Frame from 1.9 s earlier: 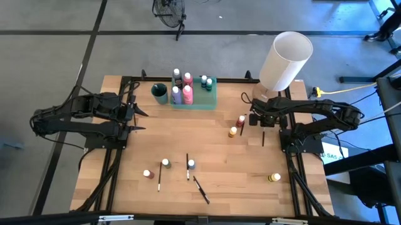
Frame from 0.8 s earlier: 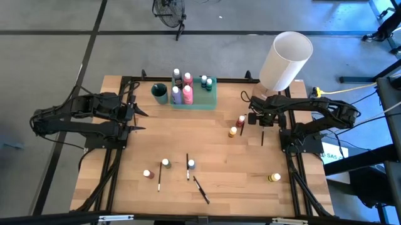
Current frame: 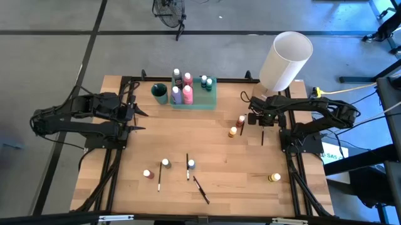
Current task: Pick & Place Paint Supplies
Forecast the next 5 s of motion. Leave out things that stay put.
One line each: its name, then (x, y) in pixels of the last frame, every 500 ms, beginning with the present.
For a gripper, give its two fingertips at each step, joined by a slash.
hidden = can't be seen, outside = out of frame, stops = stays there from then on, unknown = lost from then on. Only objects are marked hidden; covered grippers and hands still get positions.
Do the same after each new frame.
thin black paintbrush: (263, 136) (263, 136) (264, 136) (260, 132) (250, 124) (241, 116) (222, 118) (208, 124) (196, 130) (186, 134) (186, 134)
red paint bottle with white cap: (240, 121) (240, 121) (240, 121) (240, 121) (239, 121) (237, 121) (232, 121) (228, 119) (225, 116) (223, 113) (222, 111)
robot's left gripper: (149, 117)/(146, 128) (149, 117)/(146, 128) (149, 118)/(147, 129) (149, 118)/(147, 130) (148, 119)/(145, 130) (142, 125)/(136, 137) (141, 125)/(135, 137) (152, 120)/(148, 133) (168, 121)/(164, 133) (181, 125)/(176, 136) (189, 133)/(184, 145)
robot's right gripper: (263, 126)/(264, 126) (263, 125)/(265, 125) (264, 125)/(264, 125) (263, 124)/(263, 124) (251, 118)/(251, 118) (239, 106)/(239, 106) (223, 106)/(223, 106) (198, 125)/(198, 125) (188, 136)/(188, 136) stops

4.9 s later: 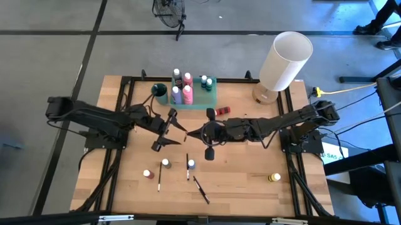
thin black paintbrush: (186, 134) (186, 135) (186, 135) (186, 135) (187, 134) (181, 119) (175, 101) (168, 89) (162, 88) (160, 89) hidden
robot's left gripper: (187, 132)/(182, 144) (192, 134)/(187, 145) (192, 136)/(188, 144) (191, 137)/(190, 140) (191, 137)/(191, 138) (191, 128)/(191, 129) (182, 104)/(182, 105) (167, 83)/(168, 83) (159, 81)/(159, 81) (162, 81)/(162, 81) (162, 81)/(163, 82)
robot's right gripper: (187, 134)/(187, 134) (188, 134)/(188, 134) (188, 134)/(188, 134) (187, 134)/(187, 134) (187, 134)/(187, 134) (189, 138)/(190, 131) (192, 140)/(194, 130) (190, 146)/(191, 136) (187, 143)/(189, 133) stops

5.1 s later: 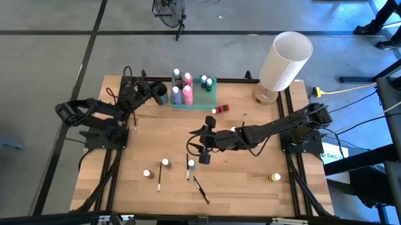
robot's left gripper: (161, 80)/(162, 81) (163, 80)/(164, 81) (164, 81)/(165, 81) (165, 82)/(166, 83) (166, 87)/(166, 88) (166, 89)/(167, 90) stops
robot's right gripper: (188, 143)/(189, 133) (189, 143)/(191, 133) (191, 143)/(192, 134) (191, 147)/(193, 134) (215, 136)/(217, 121) (223, 119)/(228, 108) (226, 116)/(229, 104) (225, 115)/(227, 104) (222, 116)/(225, 105) (220, 115)/(222, 106) (221, 118)/(221, 115)

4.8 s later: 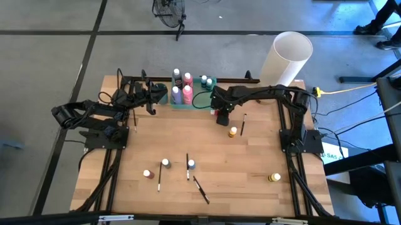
red paint bottle with white cap: (220, 111) (206, 115) (193, 119) (183, 125) (177, 130) stops
robot's left gripper: (168, 90)/(168, 90) (168, 90)/(168, 90) (168, 90)/(168, 91) (171, 118)/(171, 118) (172, 120)/(171, 126) (173, 120)/(171, 131) (172, 127)/(170, 138) (177, 125)/(175, 136) (178, 124)/(176, 135) (178, 124)/(176, 135) (181, 125)/(179, 135)
robot's right gripper: (220, 116)/(221, 111) (222, 121)/(222, 118) (207, 120)/(207, 116) (178, 126)/(179, 122) (178, 131)/(178, 127) stops

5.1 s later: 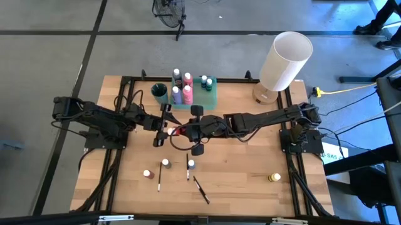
red paint bottle with white cap: (178, 131) (178, 131) (179, 131) (180, 128) (181, 126) (182, 124) (183, 125) (184, 125) (186, 123) (189, 121) hidden
robot's left gripper: (181, 125)/(179, 135) (181, 126)/(180, 134) (181, 127)/(179, 134) (181, 126)/(180, 133) (183, 122)/(182, 129) (183, 122)/(183, 129) (183, 123)/(182, 130) (185, 120)/(185, 127) (185, 122)/(185, 128) (190, 117)/(190, 124) (190, 115)/(190, 121)
robot's right gripper: (179, 132)/(179, 128) (179, 132)/(179, 128) (180, 135)/(180, 126) (180, 132)/(181, 124) (182, 130)/(183, 122) (186, 125)/(188, 117) (194, 117)/(197, 110) (182, 141)/(184, 131) (181, 135)/(185, 122) (181, 129)/(186, 115) (185, 126)/(191, 113)

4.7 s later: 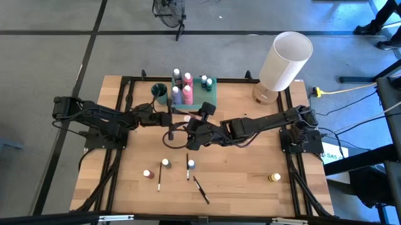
robot's left gripper: (190, 115)/(190, 121) (190, 115)/(190, 122) (190, 115)/(190, 122) (190, 115)/(190, 122) (190, 116)/(190, 122) (190, 116)/(190, 122) (190, 115)/(190, 122) (190, 113)/(190, 123) (184, 100)/(187, 109) (181, 107)/(184, 115) (173, 108)/(176, 115)
robot's right gripper: (184, 126)/(189, 113) (186, 124)/(192, 111) (185, 124)/(190, 111) (185, 124)/(188, 114) (184, 125)/(187, 115) (185, 123)/(187, 117) (185, 122)/(187, 117) (188, 124)/(190, 119) (212, 112)/(215, 108) (227, 94)/(229, 90) (229, 78)/(231, 75)

